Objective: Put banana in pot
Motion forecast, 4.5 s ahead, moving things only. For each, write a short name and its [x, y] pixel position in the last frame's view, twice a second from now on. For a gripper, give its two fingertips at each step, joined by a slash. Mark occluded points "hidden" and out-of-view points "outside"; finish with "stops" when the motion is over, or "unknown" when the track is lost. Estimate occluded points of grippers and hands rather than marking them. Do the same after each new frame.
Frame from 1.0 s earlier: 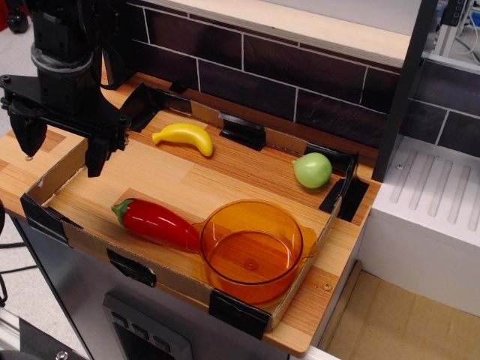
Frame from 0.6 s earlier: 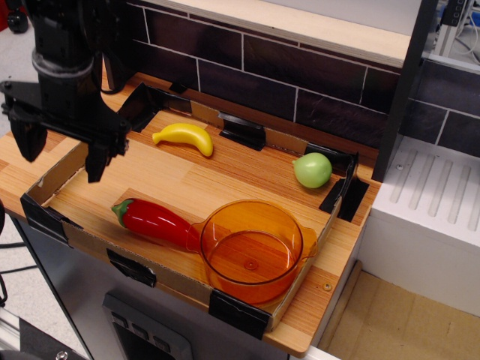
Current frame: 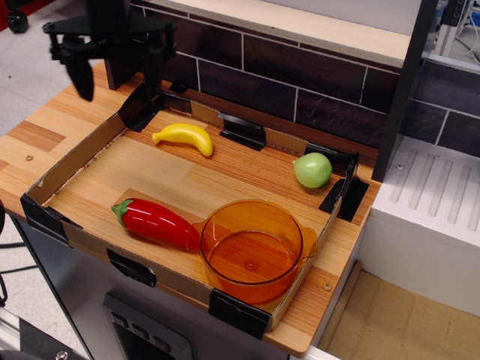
yellow toy banana: [186, 137] [186, 137] [186, 137] [186, 137] [185, 139] [179, 149] [186, 127] [223, 189] [238, 246] [244, 260]
black robot gripper: [89, 101]/[153, 97] [115, 103]/[162, 82] [143, 122]/[180, 92] [166, 144]/[200, 116] [181, 160]/[207, 139] [179, 166]/[201, 150] [187, 146]/[209, 128] [215, 211]/[244, 195] [222, 247]/[266, 228] [205, 209]/[265, 180]

